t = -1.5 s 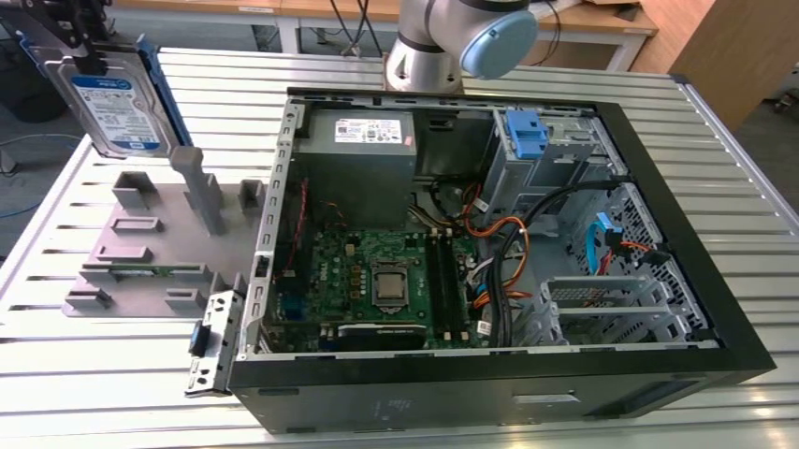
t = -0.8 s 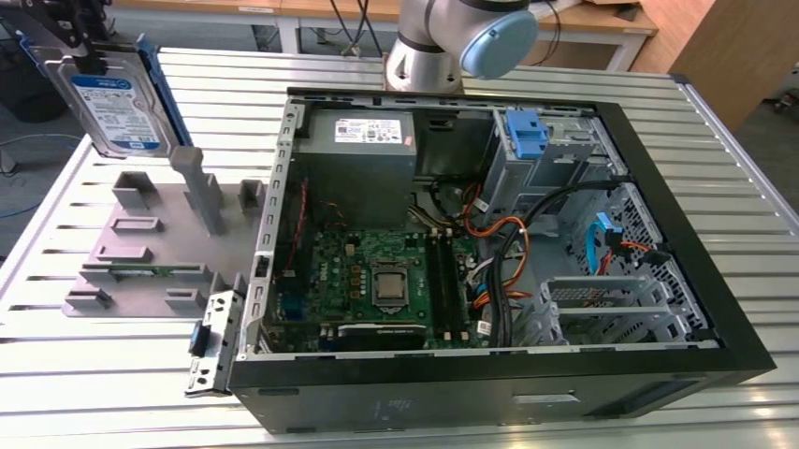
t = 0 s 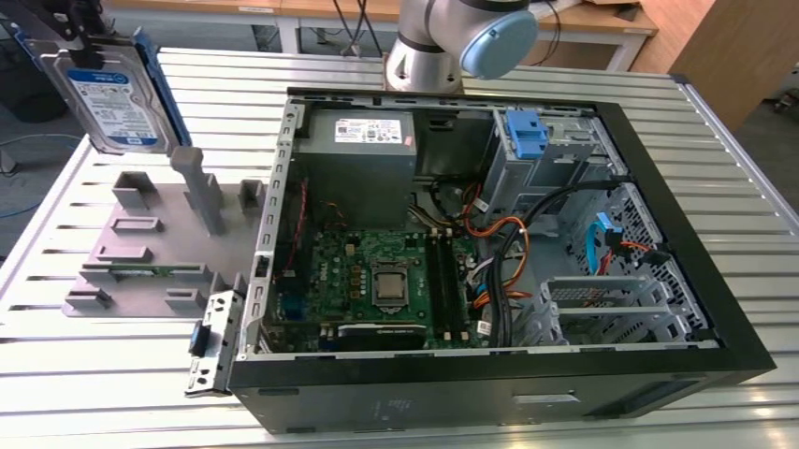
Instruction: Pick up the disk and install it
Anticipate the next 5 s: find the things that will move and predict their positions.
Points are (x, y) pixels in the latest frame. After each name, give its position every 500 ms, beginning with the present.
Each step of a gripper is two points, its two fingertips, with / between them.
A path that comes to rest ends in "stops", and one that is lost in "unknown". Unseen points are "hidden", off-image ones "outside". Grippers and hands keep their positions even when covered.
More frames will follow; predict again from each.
hard disk in blue caddy: (111, 95) (108, 88) (104, 80) (101, 73) (97, 65) (92, 57) (87, 48) (86, 45) stops
gripper: (89, 84)/(80, 100) (84, 77)/(74, 93) (79, 69)/(69, 84) (73, 59)/(62, 75) (66, 49)/(55, 65) (59, 38)/(48, 54) (51, 27)/(39, 42) (48, 22)/(36, 37) (48, 21)/(36, 37) stops

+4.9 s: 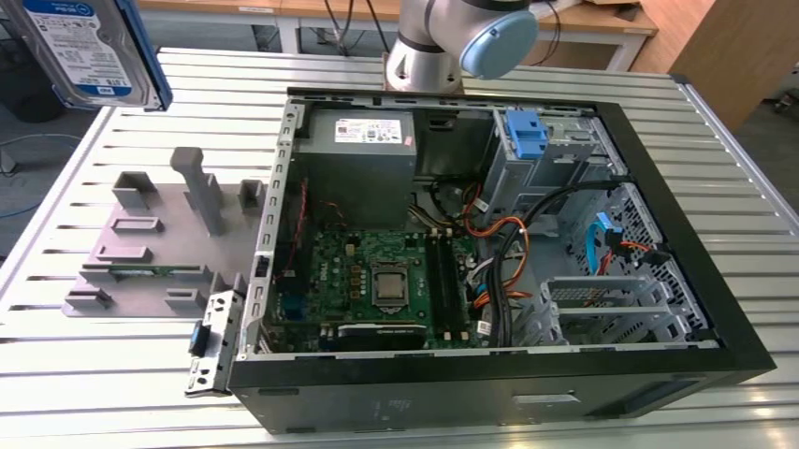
hard disk in blue caddy: (84, 41) (82, 35) (80, 29) (78, 23) (76, 19) (76, 19) (77, 19) (84, 19) (93, 19) (103, 19) (112, 20)
gripper: (46, 18)/(33, 33) (39, 8)/(26, 23) outside/(18, 12) outside/(11, 2) outside outside outside outside outside outside outside

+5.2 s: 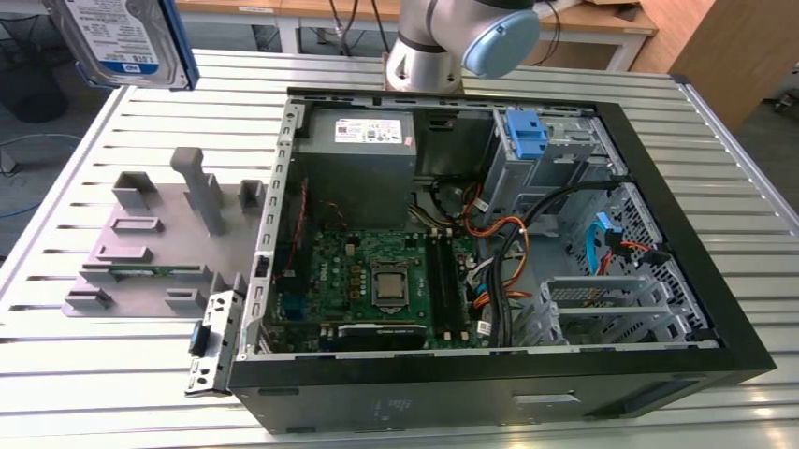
hard disk in blue caddy: (116, 20) (118, 18) (123, 18) (134, 18) (145, 19) (158, 19) (170, 20) (175, 20) (176, 20) (178, 20) (183, 20)

